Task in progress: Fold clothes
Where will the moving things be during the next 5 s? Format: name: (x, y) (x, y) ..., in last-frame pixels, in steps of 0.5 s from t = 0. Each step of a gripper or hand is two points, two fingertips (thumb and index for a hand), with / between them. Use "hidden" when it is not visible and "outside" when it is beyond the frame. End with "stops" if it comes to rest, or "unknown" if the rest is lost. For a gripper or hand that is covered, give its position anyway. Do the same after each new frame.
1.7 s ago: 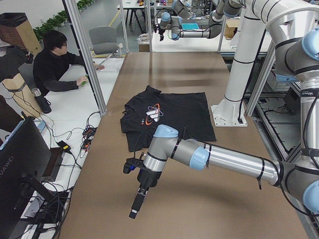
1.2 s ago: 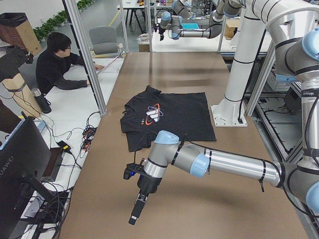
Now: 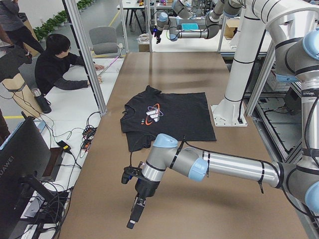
left gripper: (129, 228)/(131, 223) (124, 212)/(126, 207) (119, 196)/(122, 191) (117, 175)/(119, 171) (115, 155)/(117, 152) (114, 146)/(116, 143) (114, 141)/(116, 138) (113, 136)/(115, 133) (112, 134)/(114, 131) stops
right gripper: (157, 44)/(159, 43) (157, 45)/(159, 44) (156, 47)/(159, 45) (153, 52)/(154, 51) (149, 57)/(150, 56) (148, 64)/(149, 63) (147, 72)/(148, 70) (147, 79)/(148, 78) (147, 86)/(148, 84) stops
hand on the left: (100, 77)/(102, 81) (101, 78)/(104, 81) (102, 78)/(106, 82) (103, 78)/(107, 82) (104, 79)/(108, 82) (104, 79)/(109, 82) (105, 78)/(109, 82) (105, 78)/(109, 82) (105, 78)/(108, 81) (102, 77)/(105, 79) (89, 72)/(91, 74)

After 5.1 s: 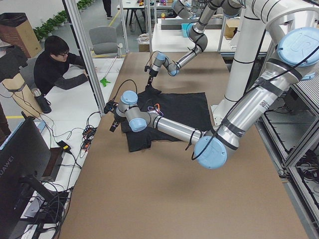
left gripper: (111, 131)/(113, 128) (111, 131)/(113, 128) (110, 131)/(112, 128) (109, 131)/(111, 128) (108, 131)/(110, 128) (109, 131)/(111, 128) (111, 133)/(113, 130) (117, 139)/(119, 136) (124, 144)/(125, 141) (129, 149)/(130, 146) (131, 152)/(132, 149)
right gripper: (148, 87)/(148, 86) (147, 86)/(147, 85) (145, 88)/(146, 87) (142, 95)/(143, 94) (140, 97)/(141, 96) (138, 97)/(139, 96) (136, 96)/(137, 95) (136, 94)/(137, 92) (136, 91)/(137, 90) stops
hand on the left: (86, 71)/(89, 73) (83, 69)/(86, 70) (81, 68)/(84, 68) stops
hand on the right: (94, 70)/(98, 70) (87, 72)/(91, 73) (83, 73)/(87, 75) stops

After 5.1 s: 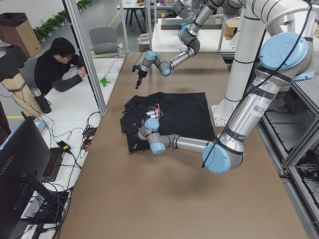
left gripper: (132, 152)/(133, 149) (132, 147)/(132, 145) (133, 140)/(133, 139) (136, 129)/(137, 128) (137, 122)/(138, 120) (135, 120)/(136, 118) (133, 118)/(133, 116) (128, 119)/(129, 116) (126, 122)/(127, 119) (125, 127)/(126, 124) (124, 133)/(125, 130)
hand on the left: (81, 68)/(84, 68) (75, 60)/(77, 60) (70, 54)/(72, 53) (65, 52)/(68, 49) (62, 50)/(65, 47) stops

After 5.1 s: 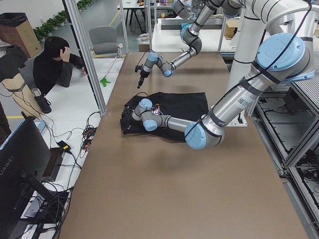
black printed T-shirt: (169, 116) (166, 117) (162, 119) (161, 120) stops
left gripper: (124, 134)/(125, 132) (122, 134)/(123, 132) (119, 133)/(120, 131) (116, 132)/(117, 129) (119, 129)/(120, 126) (129, 125)/(130, 122) (136, 123)/(137, 120) (137, 126)/(138, 123) (137, 129)/(138, 126) (130, 131)/(131, 129) (134, 133)/(135, 131)
hand on the left: (61, 50)/(65, 47) (58, 51)/(61, 48) (54, 53)/(56, 49) (36, 52)/(36, 49) (22, 51)/(20, 47) (17, 48)/(15, 44) (12, 47)/(10, 43) (7, 49)/(5, 46) (3, 52)/(1, 48) (4, 53)/(1, 50) outside
hand on the right: (82, 73)/(87, 75) (82, 73)/(87, 75) (82, 73)/(87, 75) (59, 61)/(59, 60) (40, 50)/(37, 46) (33, 40)/(30, 36) (27, 34)/(23, 29) (21, 34)/(17, 30) (16, 34)/(12, 31) outside outside

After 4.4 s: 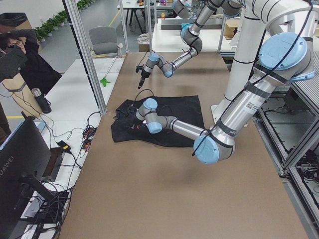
left gripper: (130, 131)/(131, 128) (133, 133)/(134, 131) (136, 135)/(137, 133) (140, 135)/(140, 133) (143, 131)/(144, 129) (147, 128)/(147, 126) (159, 131)/(160, 129) (174, 137)/(175, 134) (185, 144)/(189, 143) stops
right gripper: (139, 89)/(140, 88) (139, 89)/(140, 88) (139, 89)/(140, 88) (142, 88)/(143, 87) (150, 86)/(151, 84) (158, 83)/(159, 82) (170, 83)/(172, 82) (181, 84)/(183, 83) (194, 92)/(195, 90) (196, 94)/(197, 92) (197, 96)/(198, 94)

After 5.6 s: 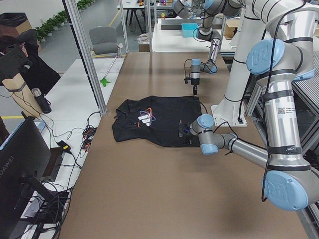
left gripper: (186, 146)/(189, 146) (185, 145)/(189, 144) (184, 144)/(188, 143) (184, 144)/(188, 143) (183, 144)/(187, 143) (183, 144)/(187, 143) (183, 144)/(187, 143) (190, 144)/(194, 143) (198, 143)/(202, 142) (202, 147)/(206, 145) (206, 150)/(210, 148)
hand on the left: outside outside outside (4, 51)/(1, 48) (4, 51)/(1, 49) (4, 52)/(2, 50) (4, 53)/(2, 51) (20, 54)/(21, 54) (40, 55)/(43, 58) (61, 61)/(64, 63) (81, 68)/(84, 68)
hand on the right: outside outside outside outside outside outside (27, 44)/(24, 41) (36, 48)/(34, 47) (46, 52)/(47, 55) (65, 63)/(67, 65) (83, 73)/(87, 75)

